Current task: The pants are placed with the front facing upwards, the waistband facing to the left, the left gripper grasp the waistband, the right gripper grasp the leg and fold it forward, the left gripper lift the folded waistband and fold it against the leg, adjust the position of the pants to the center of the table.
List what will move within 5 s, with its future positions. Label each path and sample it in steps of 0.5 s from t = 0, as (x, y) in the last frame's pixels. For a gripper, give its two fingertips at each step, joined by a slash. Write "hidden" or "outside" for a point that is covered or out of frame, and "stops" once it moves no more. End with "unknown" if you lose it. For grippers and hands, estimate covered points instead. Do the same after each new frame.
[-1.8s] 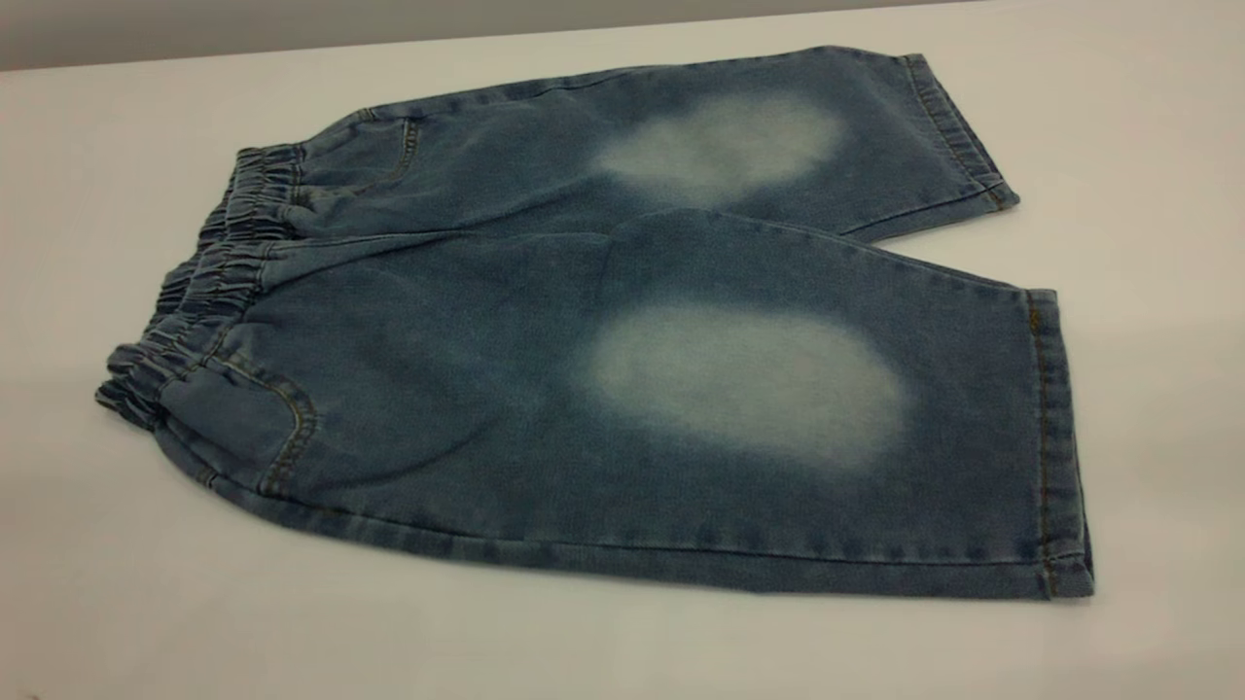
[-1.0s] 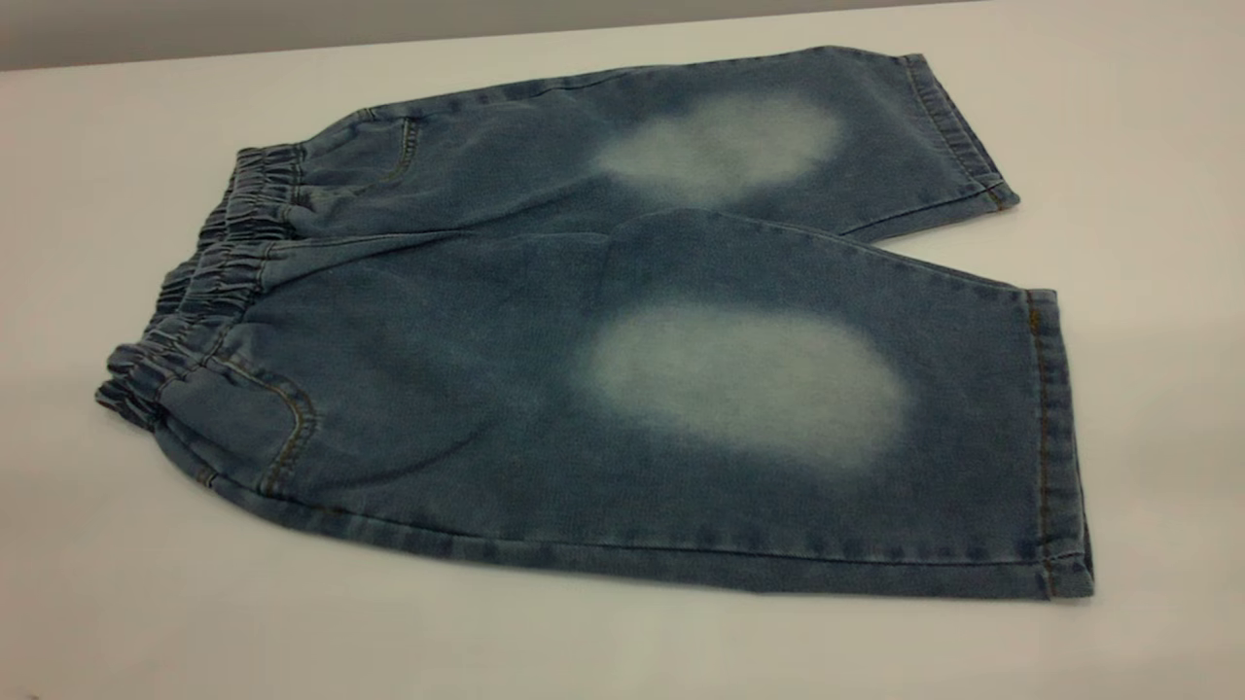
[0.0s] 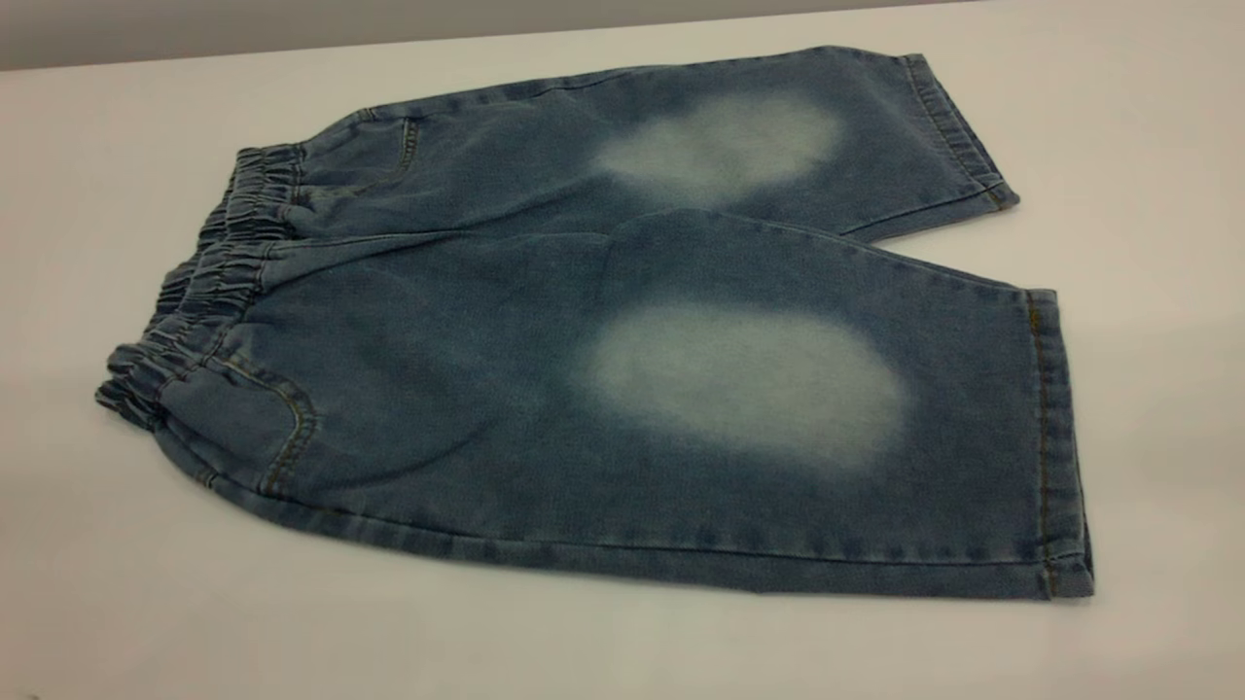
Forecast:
left gripper: outside outside outside outside outside outside (138, 243)/(47, 281) (146, 303)/(70, 346) (160, 334)/(97, 381) (182, 357)/(122, 398) (199, 355)/(157, 381)

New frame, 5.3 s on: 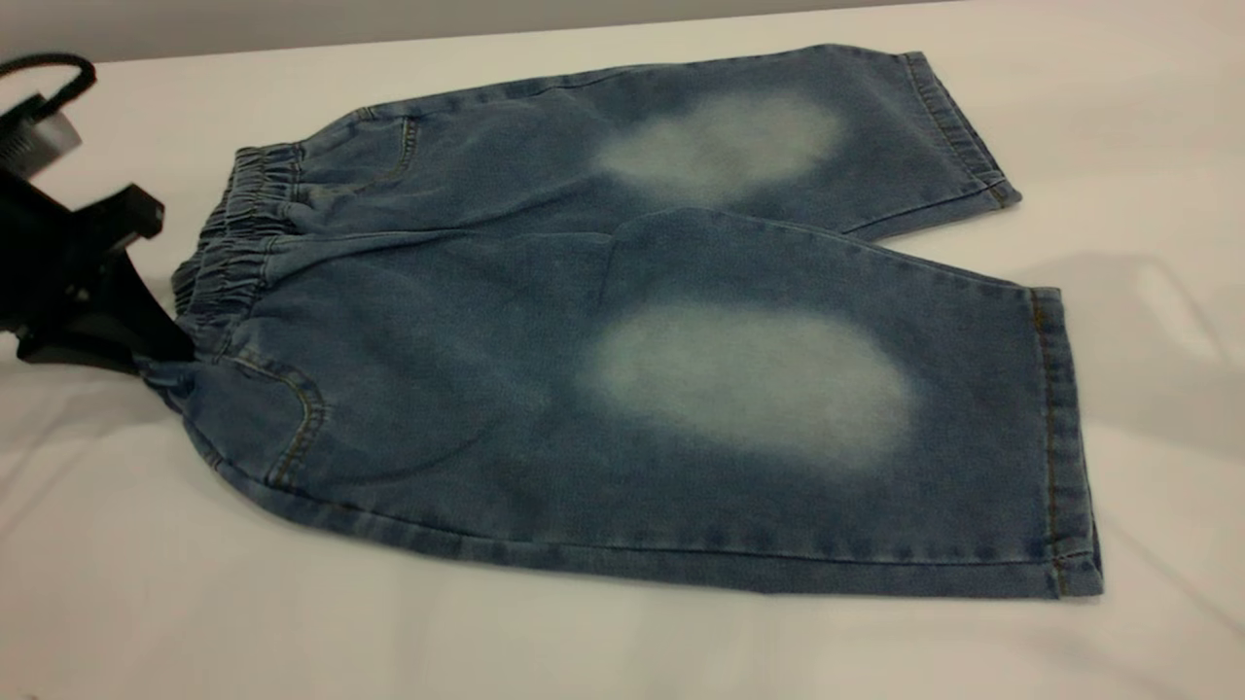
left gripper: (189, 354)/(171, 367) (183, 319)/(167, 332) stops
right gripper: outside (949, 146)/(1040, 214) (994, 355)/(1094, 407) (1013, 485)/(1117, 529) (992, 518)/(1093, 564) (992, 536)/(1060, 571) (1011, 511)/(1043, 527) (1015, 447)/(1047, 463) (1019, 382)/(1052, 399) (1020, 376)/(1068, 399) (1016, 444)/(1098, 479)

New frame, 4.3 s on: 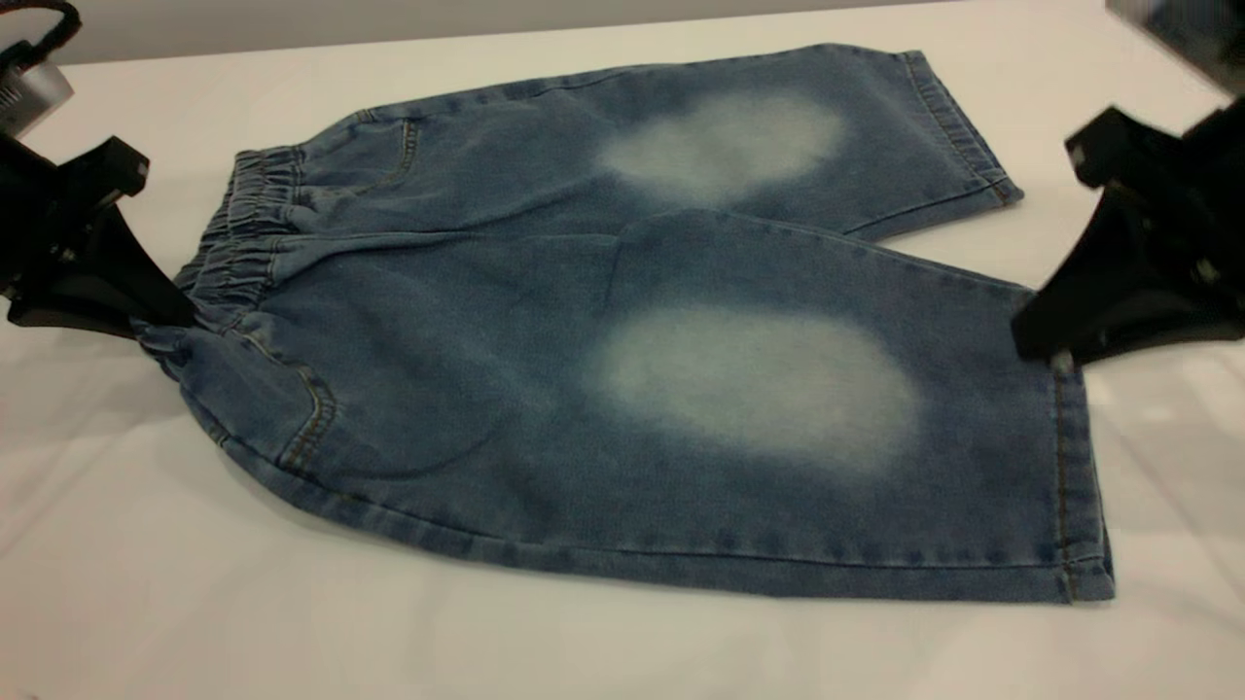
right gripper: (1021, 346)/(1054, 364) (1018, 414)/(1085, 444) (1014, 482)/(1115, 524) (1012, 525)/(1134, 576) (1012, 525)/(1133, 574) (1007, 527)/(1127, 576) (995, 533)/(1112, 582) (1012, 583)/(1077, 614) (1014, 571)/(1046, 589) (982, 543)/(1052, 581) (952, 523)/(1064, 581)

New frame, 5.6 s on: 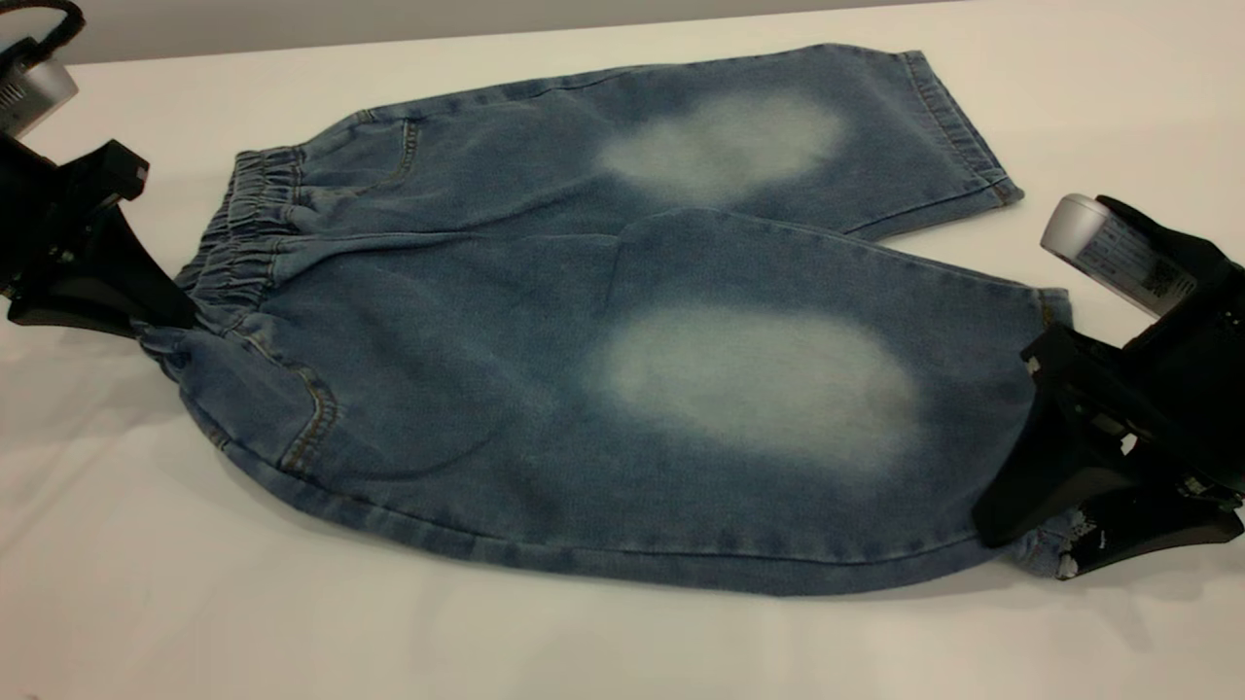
blue denim pants: (632, 323) (637, 318) (622, 281) (619, 200) (609, 148) (597, 118) (586, 116) (575, 117) (577, 108) (569, 97) (557, 87)
left gripper: (193, 317)/(177, 331) (195, 315)/(179, 329) (202, 263)/(186, 278) (199, 141)/(183, 157) (193, 24)/(180, 42) (179, 1)/(167, 10) (205, 0)/(194, 11) (237, 0)/(226, 15) (266, 20)/(254, 35) (252, 18)/(240, 34) (260, 9)/(248, 25)
right gripper: (982, 533)/(1062, 572) (1021, 536)/(1054, 552) (1002, 374)/(1033, 388) (953, 162)/(983, 177) (923, 65)/(950, 78) (910, 17)/(937, 28) (891, 9)/(919, 21) (872, 6)/(899, 18) (855, 1)/(882, 6) (832, 0)/(859, 9) outside

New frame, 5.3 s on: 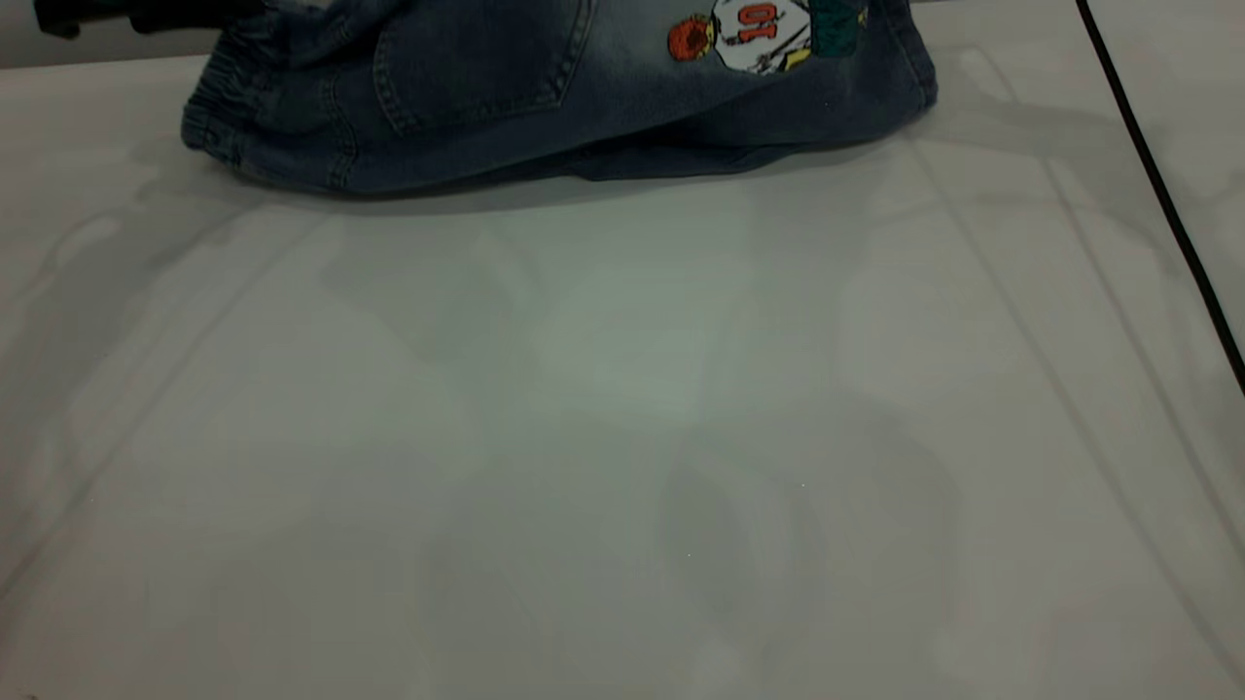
left gripper: (267, 4)/(255, 19) (257, 0)/(246, 1) (249, 0)/(237, 0) (237, 0)/(225, 0) (226, 0)/(212, 0) (214, 0)/(199, 7) (223, 0)/(211, 8) stops
right gripper: outside outside outside outside outside outside (871, 0)/(895, 29) (863, 0)/(889, 28) (854, 0)/(882, 26) (833, 0)/(853, 18) (843, 0)/(861, 14)

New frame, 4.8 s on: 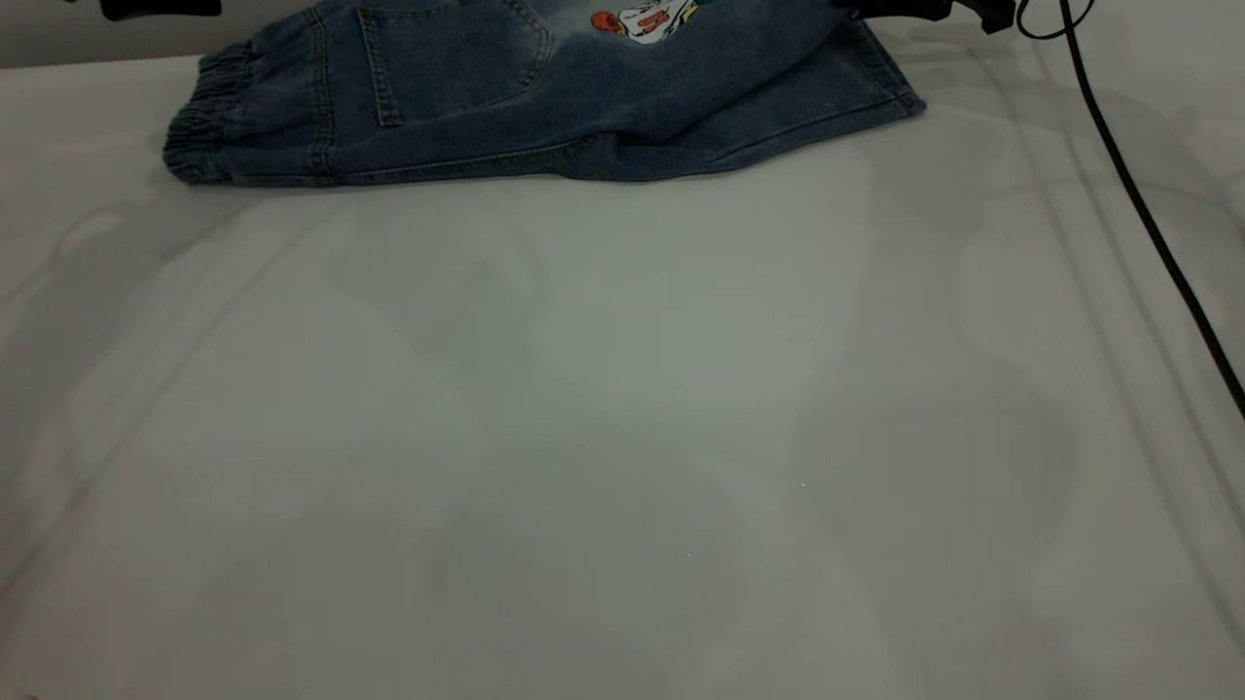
blue denim pants: (533, 84) (543, 86) (599, 100) (634, 109) (634, 109) (634, 109) (634, 109) (636, 108) (641, 108) (655, 104) (675, 99)
left gripper: (231, 0)/(220, 8) (231, 0)/(220, 8) (234, 0)/(223, 8) (247, 0)/(234, 9) (259, 0)/(242, 13) (227, 36)/(168, 87) (247, 66)/(189, 125) (270, 88)/(222, 142) (288, 103)/(253, 142) (301, 79)/(278, 104) (305, 23)/(290, 39)
right gripper: (833, 0)/(850, 14) (860, 4)/(878, 17) (914, 80)/(940, 89) (943, 93)/(975, 101) outside outside outside outside outside outside (739, 0)/(786, 31)

